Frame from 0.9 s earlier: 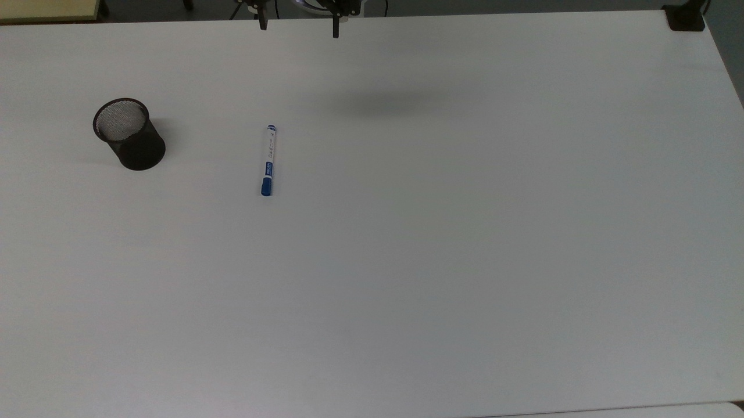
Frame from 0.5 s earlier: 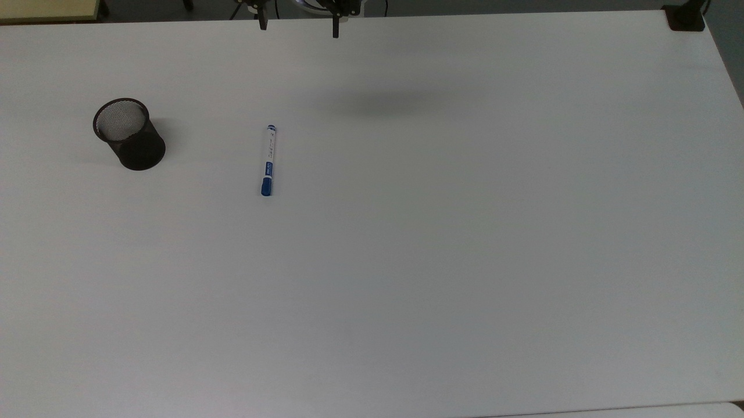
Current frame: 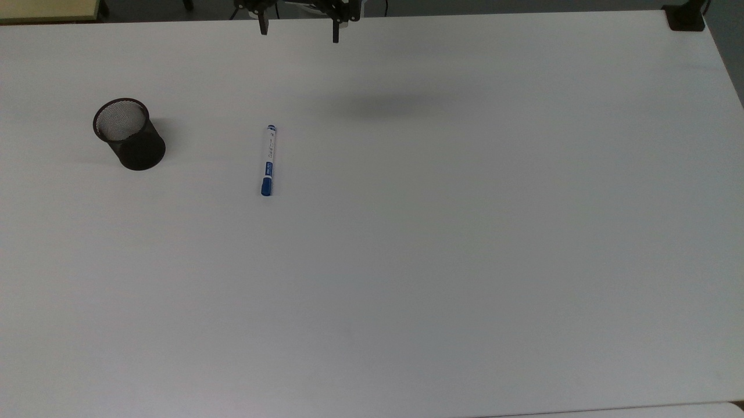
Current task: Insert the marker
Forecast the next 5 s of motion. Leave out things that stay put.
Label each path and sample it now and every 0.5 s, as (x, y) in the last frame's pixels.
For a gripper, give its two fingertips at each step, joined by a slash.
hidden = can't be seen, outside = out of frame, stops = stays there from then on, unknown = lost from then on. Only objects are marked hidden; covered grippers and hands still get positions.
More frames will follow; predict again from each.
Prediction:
blue and white marker: (269, 160) (269, 160) (269, 160) (269, 160) (269, 161) (252, 168) (195, 152) (120, 135) (112, 137) (119, 137) (121, 137)
black two-finger gripper: (264, 34)/(336, 42) (233, 86)/(300, 97) (227, 148)/(286, 158) (242, 175)/(278, 181) (258, 189)/(269, 191) (238, 194)/(250, 196) (177, 176)/(190, 179) (99, 156)/(112, 160) (87, 149)/(100, 155) (107, 154)/(150, 164) (177, 135)/(242, 145)

